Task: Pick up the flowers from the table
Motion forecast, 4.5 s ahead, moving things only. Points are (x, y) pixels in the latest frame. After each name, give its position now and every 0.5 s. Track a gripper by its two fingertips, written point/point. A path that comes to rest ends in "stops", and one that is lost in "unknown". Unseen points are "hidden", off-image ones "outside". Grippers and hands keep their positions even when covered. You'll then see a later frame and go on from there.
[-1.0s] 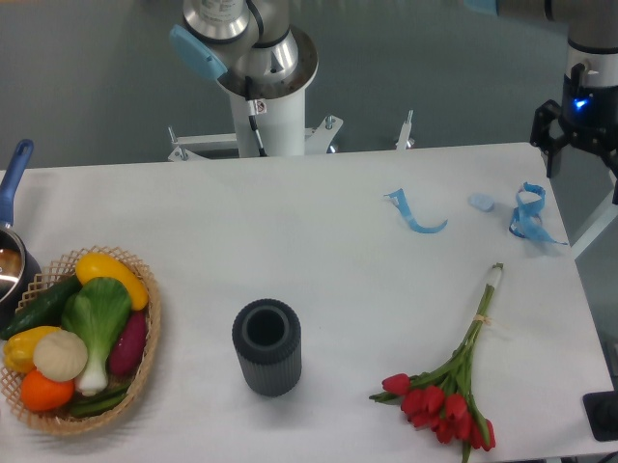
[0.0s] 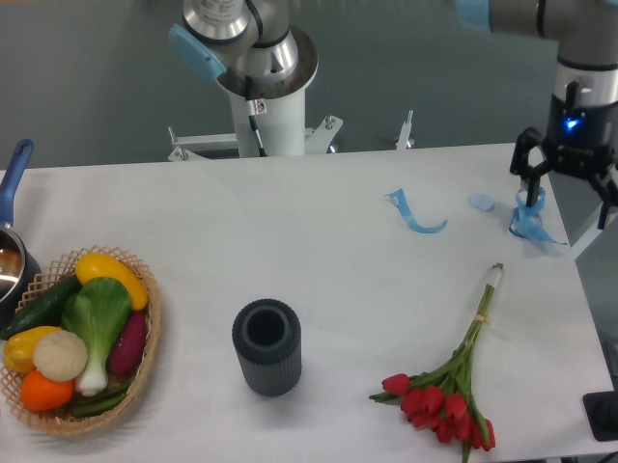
bouquet of red tulips: (452, 376) (452, 376) (452, 376) (452, 376) (452, 376) (452, 376) (452, 375) (451, 374) (445, 369) (414, 350)
gripper: (602, 222)/(534, 203) (550, 295)/(486, 275) (535, 334)/(478, 312) (509, 356)/(456, 330) (486, 362)/(436, 336) (486, 368)/(436, 343) (473, 370)/(440, 353) (467, 362)/(459, 358) (479, 350)/(469, 346) (420, 340)/(408, 335)

